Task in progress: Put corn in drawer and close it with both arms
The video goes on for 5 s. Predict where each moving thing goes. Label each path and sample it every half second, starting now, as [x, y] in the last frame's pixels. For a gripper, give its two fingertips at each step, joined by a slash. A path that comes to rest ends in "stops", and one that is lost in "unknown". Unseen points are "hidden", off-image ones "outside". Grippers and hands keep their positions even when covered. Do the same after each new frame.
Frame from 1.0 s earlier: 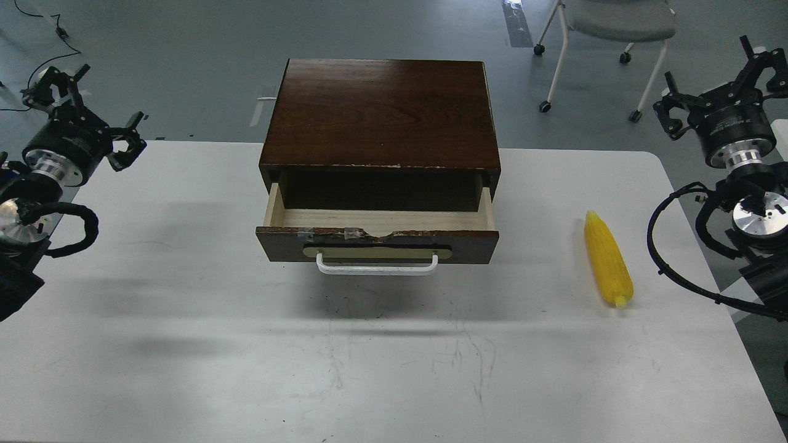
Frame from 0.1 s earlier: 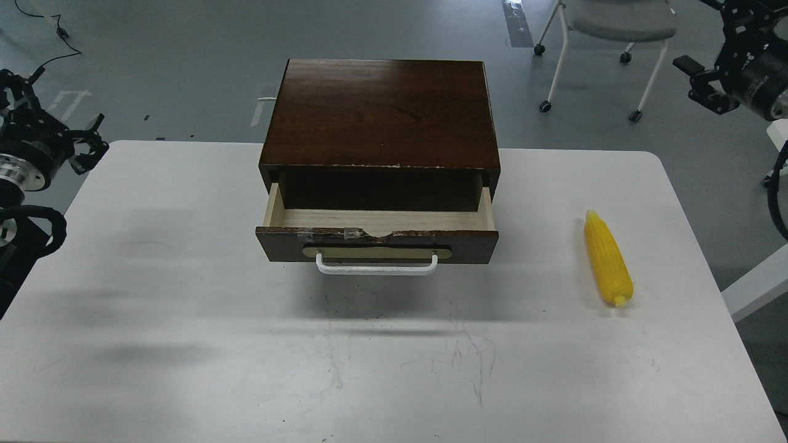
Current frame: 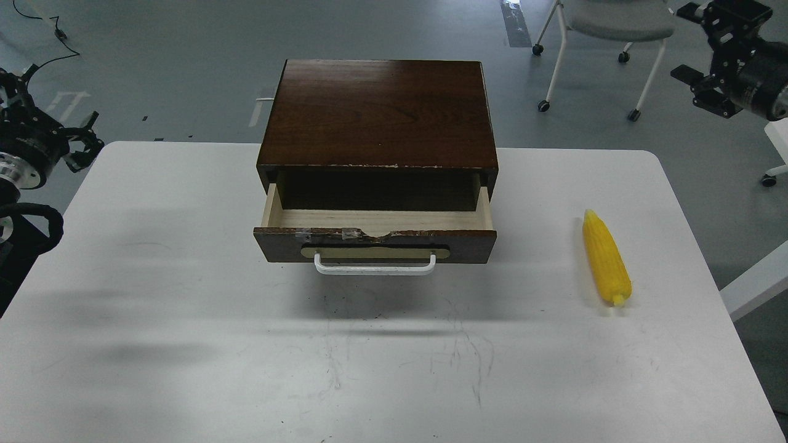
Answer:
yellow corn cob: [608, 258] [608, 258] [608, 258] [608, 257] [626, 96] [414, 58] [366, 157] [359, 185] [356, 194] [352, 174] [352, 174]
robot's left gripper: [26, 64]/[85, 107] [9, 57]/[70, 101] outside/[53, 98] outside/[31, 87] outside/[8, 83] outside/[7, 88] outside outside outside outside outside
robot's right gripper: [675, 19]/[673, 74] [612, 173]/[654, 188] [583, 236]/[619, 242] [602, 252]/[603, 252] [612, 63]/[612, 63] [401, 80]/[401, 80] [369, 175]/[369, 175] [374, 210]/[378, 172] [367, 197]/[379, 147] outside outside

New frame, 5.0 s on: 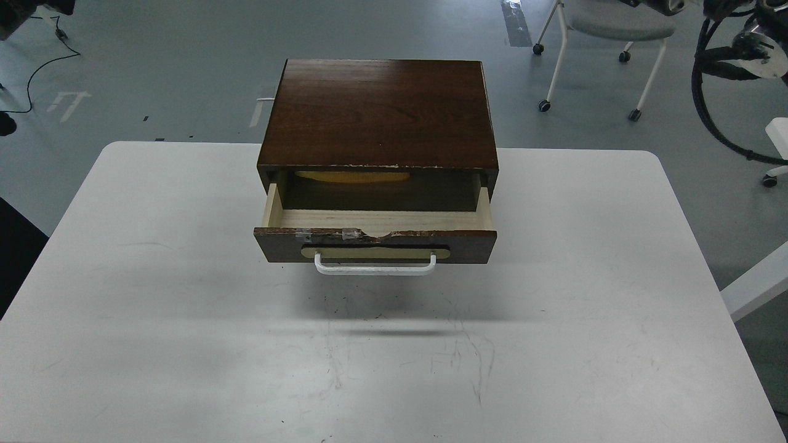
wooden drawer with white handle: [377, 221] [377, 221] [377, 221] [377, 221] [377, 220] [377, 211] [377, 205] [376, 196] [378, 187] stops
robot's left gripper: outside [352, 16]/[352, 16] [374, 188]/[374, 188] [366, 267]/[366, 267] [359, 282]/[359, 282] [343, 253]/[343, 253] [331, 240]/[331, 240] [328, 229]/[328, 229] [319, 208]/[319, 208] [349, 202]/[335, 184] [347, 37]/[331, 72]
robot's right gripper: outside outside outside/[717, 38] outside/[724, 39] outside/[726, 39] outside/[723, 37] outside/[725, 37] outside/[729, 34] outside/[735, 27] outside/[734, 28] outside/[729, 24]

